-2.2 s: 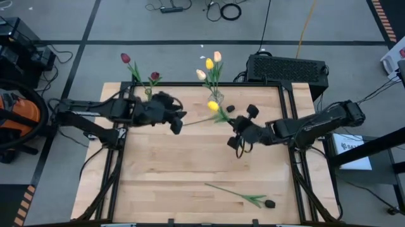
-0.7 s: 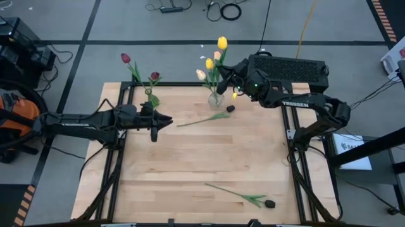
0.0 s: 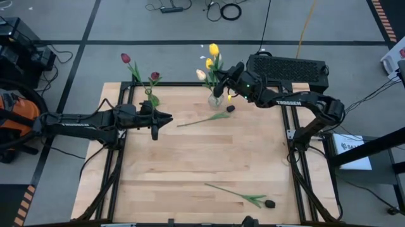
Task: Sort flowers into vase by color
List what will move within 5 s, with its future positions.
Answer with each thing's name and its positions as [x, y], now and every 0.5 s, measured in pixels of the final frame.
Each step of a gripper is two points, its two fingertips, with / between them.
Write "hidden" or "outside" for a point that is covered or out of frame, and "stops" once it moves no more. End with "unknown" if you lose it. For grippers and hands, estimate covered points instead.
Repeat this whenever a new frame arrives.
yellow tulip: [215, 66] [216, 73] [216, 79] [223, 89] [222, 94] stops
robot's left gripper: [172, 116]/[173, 119] [171, 113]/[173, 116] [171, 113]/[173, 116] [171, 112]/[172, 115] [179, 111]/[181, 114] [200, 113]/[201, 116] [208, 110]/[210, 113] [206, 116]/[208, 119] [214, 115]/[215, 118] [209, 116]/[211, 119] [210, 128]/[210, 128]
robot's right gripper: [213, 70]/[214, 70] [213, 76]/[214, 75] [212, 80]/[215, 77] [222, 87]/[227, 81] [243, 99]/[248, 95] [257, 107]/[262, 102] stops

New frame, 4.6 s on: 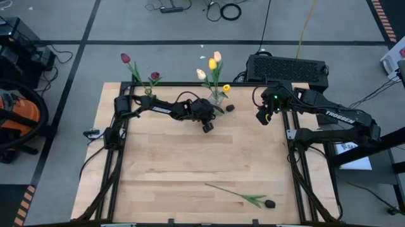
black tulip: [213, 115] [213, 115] [213, 115] [212, 109] [210, 98] [208, 95] [208, 94] [208, 95] [209, 96] [209, 98] [210, 100]
robot's left gripper: [209, 118]/[210, 121] [209, 132]/[210, 132] [212, 123]/[212, 123] [206, 108]/[206, 108] [206, 105]/[206, 105] [206, 101]/[206, 101] [205, 101]/[205, 101] [206, 103]/[206, 103] [206, 104]/[206, 104] [206, 104]/[207, 108] [208, 107]/[209, 112]
robot's right gripper: [258, 109]/[262, 104] [256, 107]/[260, 102] [258, 109]/[262, 104] [263, 115]/[266, 110] [254, 105]/[253, 102] [232, 102]/[232, 97] [213, 102]/[213, 95] [205, 102]/[205, 95] [205, 99]/[205, 98] [205, 100]/[205, 100] [206, 104]/[206, 104]

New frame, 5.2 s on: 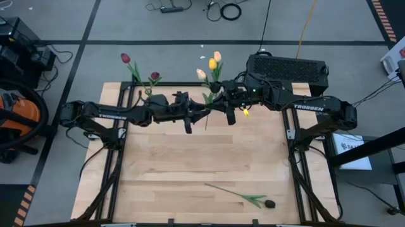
black tulip: [210, 101] [210, 101] [210, 102] [201, 92] [176, 76] [149, 63] [140, 61] [136, 60] [136, 58] [138, 66] [139, 70]
robot's left gripper: [209, 106]/[210, 111] [210, 108]/[211, 113] [211, 112]/[211, 112] [208, 105]/[208, 105] [179, 86]/[180, 87] [153, 71]/[153, 71] [143, 69]/[143, 70] [139, 68]/[139, 68] [139, 65]/[139, 66] [143, 73]/[143, 73] [145, 83]/[146, 84]
robot's right gripper: [206, 105]/[206, 105] [206, 105]/[206, 105] [206, 106]/[206, 105] [210, 105]/[210, 101] [239, 98]/[240, 93] [247, 110]/[249, 107] [240, 117]/[241, 116] [236, 112]/[238, 111] stops

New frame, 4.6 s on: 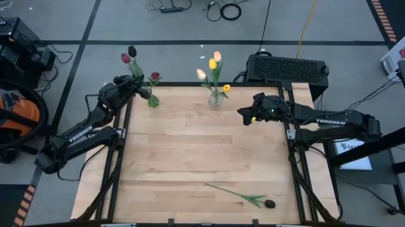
black tulip: [138, 67] [140, 71] [141, 75] [143, 75] [145, 75] stops
robot's left gripper: [143, 75]/[143, 75] [145, 84]/[146, 84] [145, 84]/[146, 84] [144, 83]/[149, 85] [140, 84]/[145, 86] [147, 96]/[151, 98] [175, 113]/[177, 117] [210, 143]/[210, 148] [231, 144]/[232, 151] [235, 148]/[236, 158] [243, 166]/[242, 177]
robot's right gripper: [237, 111]/[239, 110] [237, 111]/[239, 110] [237, 111]/[239, 110] [237, 111]/[239, 110] [235, 113]/[237, 112] [244, 122]/[246, 121] [254, 124]/[256, 122] [258, 127]/[260, 126] [259, 133]/[260, 131] [263, 136]/[264, 134] [265, 136]/[266, 134]

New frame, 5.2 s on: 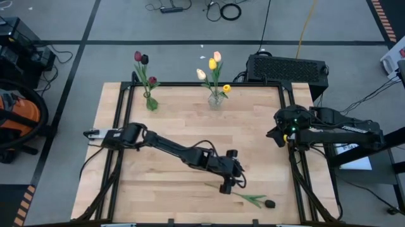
black tulip: [249, 198] [249, 198] [249, 198] [247, 204] [247, 203] [247, 198] [246, 173] [234, 124] [193, 99] [163, 89] [136, 83]
robot's left gripper: [244, 172]/[242, 182] [246, 190]/[243, 200] [245, 186]/[243, 195] [248, 191]/[246, 201] [247, 202]/[245, 212] [240, 194]/[240, 197] [242, 170]/[242, 171] [231, 124]/[231, 124] [184, 95]/[184, 95] [157, 93]/[157, 93] [126, 84]/[126, 84]
robot's right gripper: [266, 136]/[267, 134] [266, 135]/[267, 134] [264, 134]/[266, 133] [264, 134]/[266, 132] [264, 133]/[266, 132] [263, 132]/[264, 131] [264, 133]/[265, 132] [264, 134]/[265, 132] [253, 130]/[254, 128] [241, 130]/[242, 127] [234, 131]/[235, 129]

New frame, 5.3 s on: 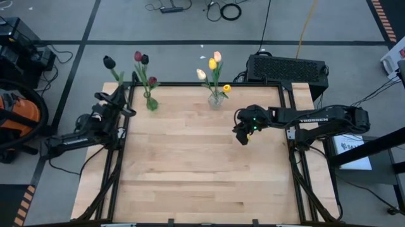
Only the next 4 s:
black tulip: [120, 79] [123, 75] [125, 70] [128, 67] [135, 63] [139, 60] [142, 59] [145, 59] [147, 60]
robot's left gripper: [123, 85]/[123, 85] [127, 81]/[127, 81] [125, 76]/[125, 76] [133, 74]/[133, 74] [138, 69]/[138, 69] [141, 68]/[141, 68] [145, 65]/[145, 65] [147, 66]/[147, 66] [150, 67]/[150, 67]

